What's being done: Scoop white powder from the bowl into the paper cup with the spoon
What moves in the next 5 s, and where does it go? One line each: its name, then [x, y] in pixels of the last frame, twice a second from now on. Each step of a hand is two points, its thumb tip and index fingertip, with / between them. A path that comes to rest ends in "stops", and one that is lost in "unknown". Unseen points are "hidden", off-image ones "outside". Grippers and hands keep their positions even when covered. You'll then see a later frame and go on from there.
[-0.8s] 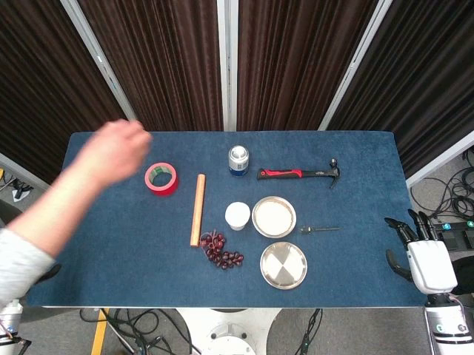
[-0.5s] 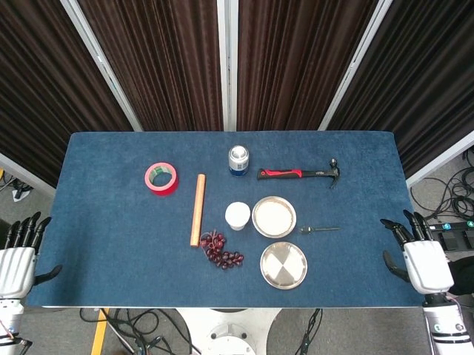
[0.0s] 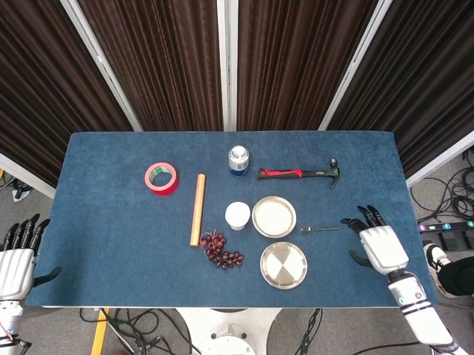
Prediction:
small metal spoon: [319, 230] [319, 230] [319, 230] [319, 230] [321, 228] [324, 226] [313, 219] [292, 214] [285, 213] [284, 212] [289, 209]
right robot hand: [350, 251]/[341, 220] [330, 235]/[323, 220] [327, 232]/[321, 221] [324, 233]/[320, 224] [326, 231]/[322, 223] [330, 229]/[325, 221] [316, 220]/[309, 212] [293, 214]/[285, 206] [286, 214]/[277, 207] [286, 214]/[278, 206] [295, 211]/[287, 203]

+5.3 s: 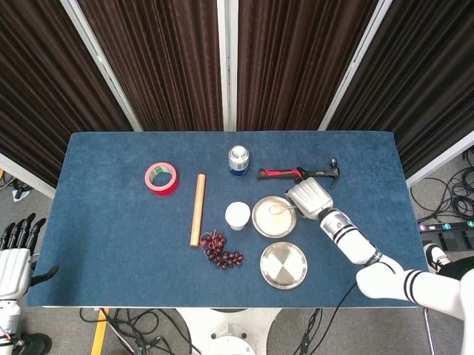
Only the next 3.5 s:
small metal spoon: [290, 207] [267, 207] [250, 209] hidden hidden [262, 217] [281, 238] [288, 258]
right robot hand: [298, 210]/[290, 202] [273, 207]/[264, 200] [254, 208]/[246, 200] [254, 205]/[250, 194] [262, 206]/[257, 195] [263, 213]/[257, 201] [281, 239]/[273, 226] [291, 260]/[279, 244]

